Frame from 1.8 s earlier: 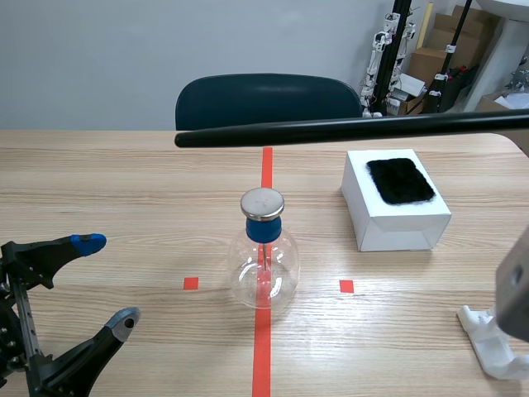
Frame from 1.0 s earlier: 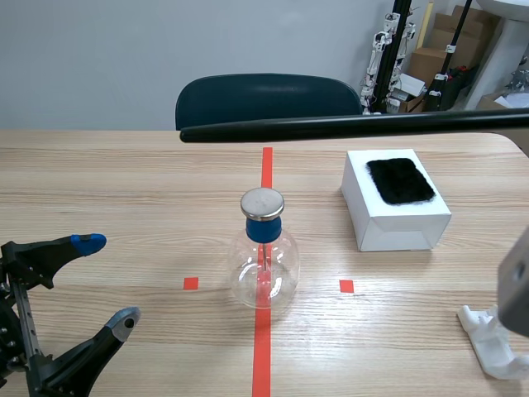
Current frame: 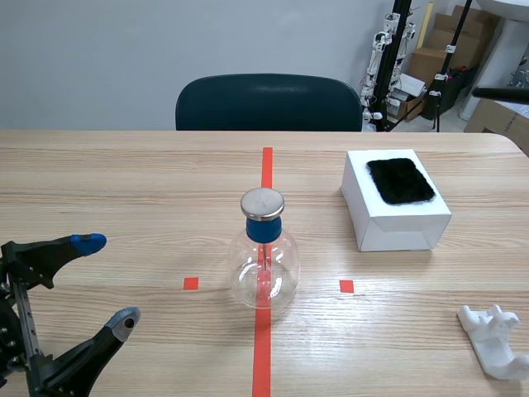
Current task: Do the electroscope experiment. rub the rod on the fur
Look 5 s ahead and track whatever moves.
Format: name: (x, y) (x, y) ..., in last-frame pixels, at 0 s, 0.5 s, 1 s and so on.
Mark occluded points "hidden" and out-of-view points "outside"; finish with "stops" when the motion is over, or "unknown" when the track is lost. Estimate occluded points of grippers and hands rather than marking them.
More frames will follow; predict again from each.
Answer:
black rubber rod: (502, 95) hidden (464, 114) (460, 135) (459, 166) (459, 173) (460, 168) (462, 165) (459, 168) (457, 168) (463, 165)

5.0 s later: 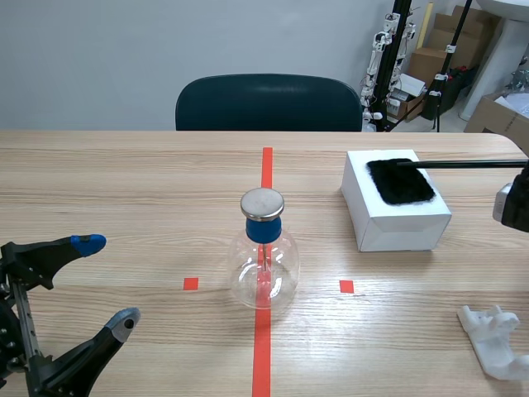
black rubber rod: (463, 165) (466, 163) (465, 165) (464, 167) (455, 172) (457, 172) (462, 166) (470, 109) (466, 33) (434, 75) (400, 169)

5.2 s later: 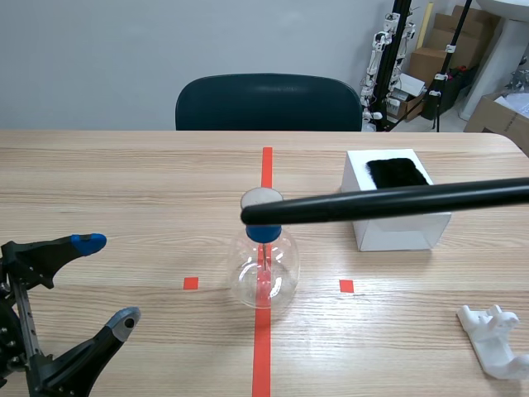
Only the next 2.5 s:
black rubber rod: (388, 203) (390, 187) stops

